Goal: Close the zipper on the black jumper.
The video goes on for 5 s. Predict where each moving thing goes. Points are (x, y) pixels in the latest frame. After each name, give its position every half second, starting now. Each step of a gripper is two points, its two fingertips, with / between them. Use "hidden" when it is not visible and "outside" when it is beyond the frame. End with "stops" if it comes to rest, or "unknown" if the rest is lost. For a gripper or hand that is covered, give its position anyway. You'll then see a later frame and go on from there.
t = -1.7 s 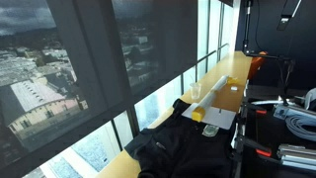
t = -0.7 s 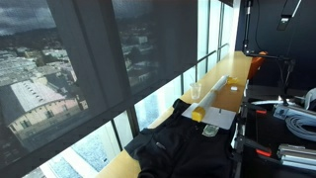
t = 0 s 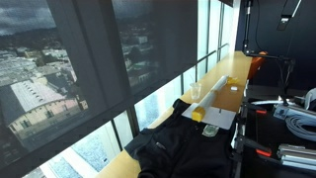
gripper: (284, 23)/(281, 29) (283, 23)/(279, 29) (246, 37)/(242, 42) (217, 66)/(209, 71) (212, 90)/(202, 95) (208, 103)/(199, 110) (200, 112)/(192, 119) (198, 119)/(191, 127) (200, 121)/(194, 130) (200, 122)/(193, 130) (199, 124)/(193, 131)

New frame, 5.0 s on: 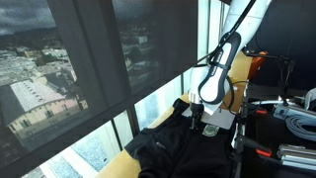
black zipper pull: (196, 127) (195, 128) (195, 128) (193, 129) (187, 134) (179, 142) (172, 151) (165, 162) (159, 173) hidden hidden
gripper: (199, 124)/(193, 131) (196, 127)/(194, 130) (195, 127)/(195, 128) (193, 129)/(192, 129) (189, 132)/(189, 132) (183, 137)/(182, 138) (178, 143)/(177, 144) (173, 150)/(172, 152) (166, 160)/(166, 162) (161, 172)/(161, 174) outside

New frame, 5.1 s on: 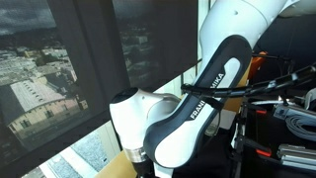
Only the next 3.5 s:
gripper: outside outside outside (162, 168)/outside (182, 142)/(176, 159) (190, 111)/(184, 122) (193, 93)/(187, 102) (201, 83)/(196, 92)

